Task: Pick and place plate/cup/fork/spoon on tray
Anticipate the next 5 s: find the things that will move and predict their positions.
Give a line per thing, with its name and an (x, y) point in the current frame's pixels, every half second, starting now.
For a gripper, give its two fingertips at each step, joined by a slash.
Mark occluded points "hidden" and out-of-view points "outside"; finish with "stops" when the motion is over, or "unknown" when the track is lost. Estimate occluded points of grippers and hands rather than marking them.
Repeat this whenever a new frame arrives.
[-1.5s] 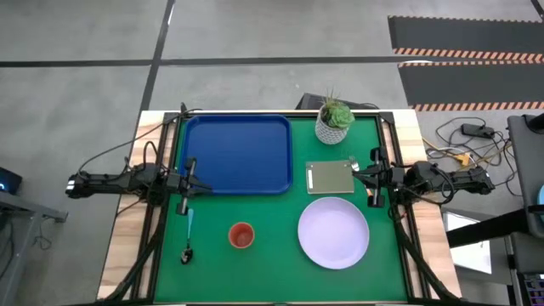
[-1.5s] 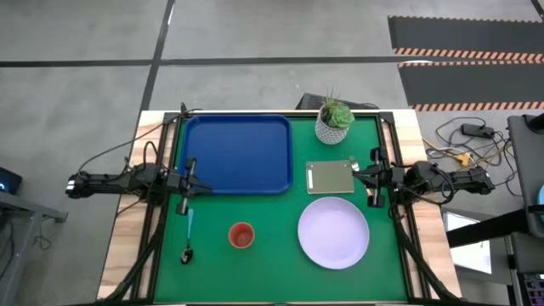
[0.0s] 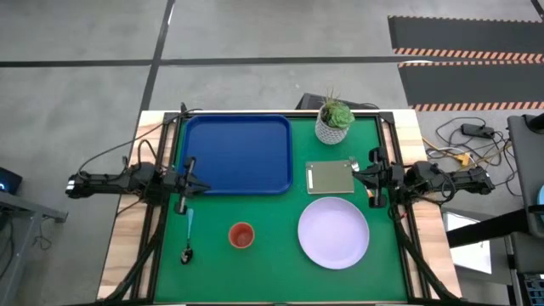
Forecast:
robot's left gripper: (209, 187)/(209, 187) (201, 181)/(201, 181) (188, 174)/(188, 174) (188, 169)/(188, 169) (188, 169)/(188, 169) (189, 169)/(189, 169) (195, 172)/(195, 172) stops
robot's right gripper: (354, 174)/(354, 174) (355, 173)/(355, 173) (351, 164)/(351, 164) (335, 164)/(335, 164) (291, 169)/(291, 169) (259, 177)/(259, 177) (245, 197)/(245, 197) (234, 209)/(234, 209) (232, 217)/(231, 215) (232, 222)/(231, 212) (235, 225)/(234, 215)

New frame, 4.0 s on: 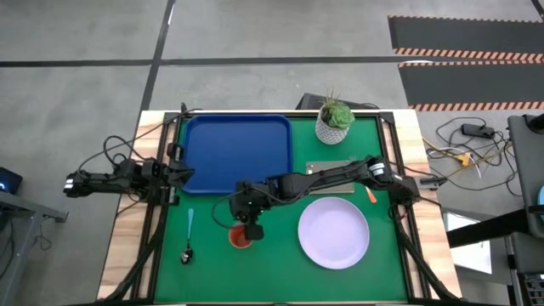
orange cup: (241, 235) (241, 235) (241, 235) (241, 235) (242, 234) (242, 234) (243, 221) (246, 194) (251, 153) (256, 127) (263, 122)
robot's right gripper: (232, 217)/(231, 215) (232, 222)/(231, 212) (235, 225)/(234, 215) (236, 225)/(235, 218) (236, 222)/(236, 221) (236, 223)/(236, 223) (238, 211)/(238, 211) (242, 177)/(242, 177) (252, 132)/(252, 132) (260, 108)/(260, 108) (267, 99)/(267, 99)

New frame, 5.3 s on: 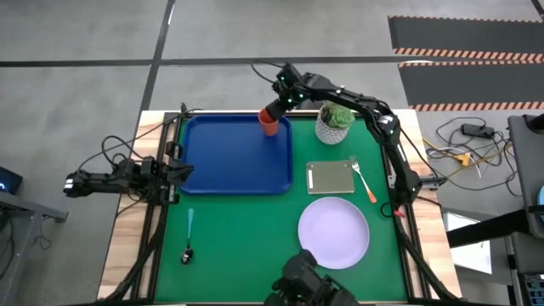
robot's right gripper: (271, 104)/(271, 104) (271, 106)/(271, 106) (271, 106)/(272, 105) (271, 101)/(275, 99) (265, 128)/(267, 126) (270, 151)/(270, 151) (272, 136)/(272, 136) (275, 128)/(275, 128) (274, 121)/(274, 121) (278, 125)/(278, 125) (278, 152)/(278, 152)

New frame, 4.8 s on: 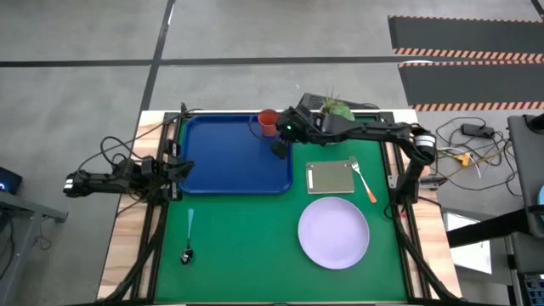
robot's left gripper: (194, 163)/(194, 163) (194, 162)/(194, 162) (193, 161)/(193, 161) (182, 162)/(182, 162) (178, 163)/(178, 163) (203, 165)/(203, 165) (229, 169)/(229, 169) (255, 182)/(255, 182) (277, 198)/(277, 198) (303, 209)/(303, 209) (311, 212)/(311, 212)
robot's right gripper: (278, 127)/(278, 127) (284, 191)/(284, 191) (299, 223)/(299, 223) (308, 245)/(308, 245) (312, 245)/(312, 245) (317, 230)/(317, 230) (316, 203)/(316, 203) (330, 182)/(330, 182) (356, 169)/(356, 169) (367, 162)/(367, 162) (385, 153)/(385, 153)

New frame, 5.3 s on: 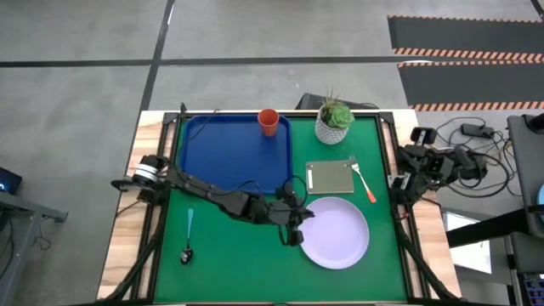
lavender plate: (333, 233) (333, 233) (333, 233) (333, 233) (333, 233) (333, 233) (331, 229) (324, 221) (324, 222) (324, 210) (311, 194)
robot's left gripper: (313, 213)/(313, 213) (321, 224)/(321, 224) (310, 245)/(310, 245) (312, 247)/(310, 256) (309, 247)/(306, 255) (311, 250)/(307, 258) (313, 249)/(309, 257) (312, 253)/(312, 253) (312, 254)/(312, 254) (314, 245)/(314, 245) (306, 233)/(306, 233)

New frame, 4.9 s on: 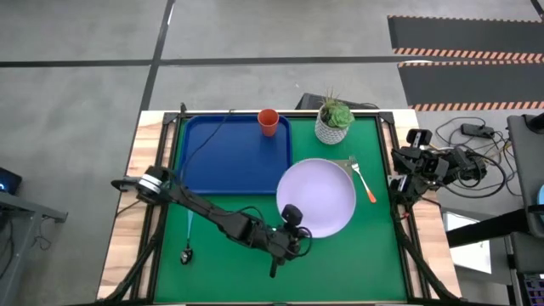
lavender plate: (316, 198) (289, 178) (243, 160) (221, 150) (216, 148) (215, 148) (215, 149) (218, 149) stops
robot's left gripper: (308, 235)/(308, 235) (286, 216)/(286, 216) (249, 185)/(249, 185) (240, 173)/(240, 173) (239, 168)/(239, 168) (239, 169)/(239, 169) (239, 167)/(239, 167) (240, 170)/(240, 170) (241, 171)/(241, 171) (244, 170)/(244, 170) (243, 167)/(243, 167)

